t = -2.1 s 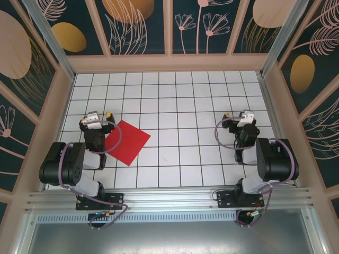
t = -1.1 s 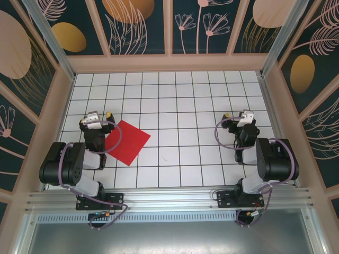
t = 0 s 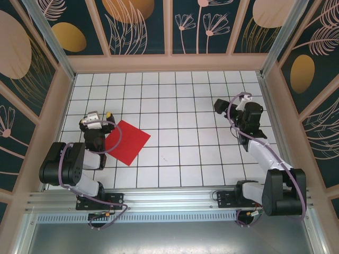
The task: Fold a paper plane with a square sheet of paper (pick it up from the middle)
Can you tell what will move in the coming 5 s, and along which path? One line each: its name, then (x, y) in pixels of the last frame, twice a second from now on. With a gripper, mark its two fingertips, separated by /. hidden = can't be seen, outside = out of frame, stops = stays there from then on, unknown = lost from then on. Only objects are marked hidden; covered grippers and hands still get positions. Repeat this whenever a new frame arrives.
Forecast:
red square paper sheet: (125, 142) (125, 142) (125, 142) (136, 142) (155, 142) (168, 142) (171, 139) (174, 136) (178, 133) stops
robot's left gripper: (88, 117)/(107, 113) (80, 123)/(100, 117) (77, 122)/(94, 111) (82, 132)/(96, 120) (97, 131)/(110, 121) (112, 134)/(123, 127) (118, 136)/(130, 130) (122, 138)/(133, 132) (131, 141)/(143, 137) (131, 134)/(145, 130) (123, 127)/(137, 122)
robot's right gripper: (218, 100)/(232, 105) (177, 117)/(189, 119) (132, 126)/(141, 124) (121, 131)/(130, 129) (144, 131)/(153, 131) (178, 132)/(187, 133) (158, 149)/(167, 147) (163, 137)/(172, 138) (172, 128)/(183, 129) (163, 135)/(172, 134) (169, 141)/(179, 140)

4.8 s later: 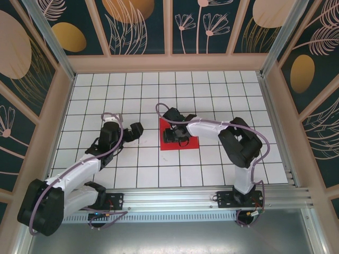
red square paper sheet: (179, 133) (179, 133) (179, 133) (179, 133) (179, 133) (178, 133) (169, 124) (175, 129) stops
robot's left gripper: (125, 130)/(140, 125) (130, 128)/(143, 123) (140, 133)/(151, 128) (140, 132)/(152, 128) (139, 133)/(152, 128) (139, 134)/(151, 129) (139, 131)/(151, 127) (140, 131)/(151, 127) (143, 131)/(154, 127) (147, 131)/(157, 128) (164, 124)/(172, 119)
robot's right gripper: (167, 140)/(176, 139) (171, 128)/(185, 128) (172, 130)/(186, 129) (171, 133)/(186, 132) (172, 133)/(185, 132) (173, 132)/(183, 132) (168, 123)/(175, 124) (174, 129)/(180, 132) (182, 128)/(190, 131) (183, 123)/(192, 127) (182, 124)/(190, 128)

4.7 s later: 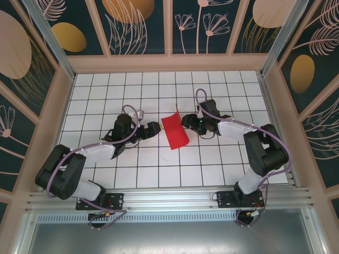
robot's left gripper: (152, 130)/(161, 127) (168, 120)/(175, 114) (173, 115)/(176, 112) (174, 116)/(175, 115) (171, 122)/(175, 116) (175, 124)/(176, 123) (173, 127)/(173, 127) (172, 129)/(172, 129) (171, 130)/(172, 129) (165, 129)/(170, 127) (158, 130)/(163, 128)
robot's right gripper: (183, 123)/(191, 128) (181, 124)/(189, 128) (180, 125)/(188, 129) (180, 129)/(188, 133) (179, 128)/(186, 133) (178, 128)/(186, 132) (179, 128)/(187, 132) (179, 124)/(187, 129) (177, 128)/(184, 131) (178, 129)/(185, 132) (174, 128)/(182, 130)

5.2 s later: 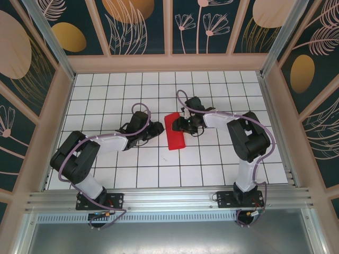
robot's left gripper: (158, 130)/(162, 128) (158, 130)/(162, 128) (158, 130)/(162, 128) (158, 130)/(162, 128) (159, 131)/(163, 129) (160, 131)/(163, 129) (166, 129)/(166, 129) (168, 132)/(168, 132) stops
robot's right gripper: (174, 129)/(182, 131) (175, 130)/(183, 131) (174, 129)/(183, 131) (174, 130)/(182, 131) (174, 130)/(182, 131) (174, 130)/(183, 131) (174, 130)/(183, 131) (174, 130)/(183, 131) (175, 127)/(185, 128) (175, 122)/(177, 122) (179, 131)/(181, 132)

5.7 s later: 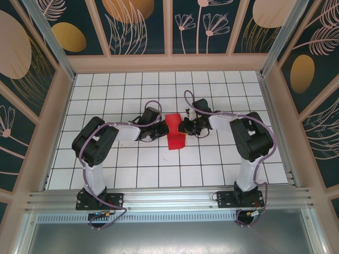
robot's right gripper: (178, 131)/(181, 132) (180, 137)/(182, 138) (177, 135)/(179, 136) (178, 139)/(180, 140) (181, 144)/(183, 145) (181, 144)/(183, 145) (181, 142)/(184, 143) (180, 134)/(182, 135) (179, 127)/(181, 128) (180, 128)/(182, 129) (179, 123)/(181, 124)

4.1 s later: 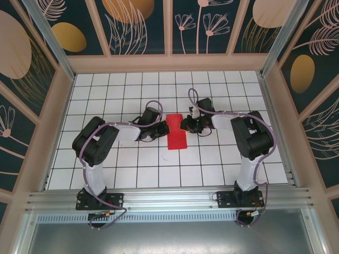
robot's right gripper: (180, 128)/(182, 129) (179, 124)/(181, 125) (179, 123)/(181, 124) (179, 117)/(181, 118) (179, 114)/(182, 115) (180, 115)/(182, 116) (180, 116)/(182, 117) (181, 118)/(183, 119) (180, 114)/(182, 115) (181, 116)/(183, 118) (180, 124)/(182, 125)

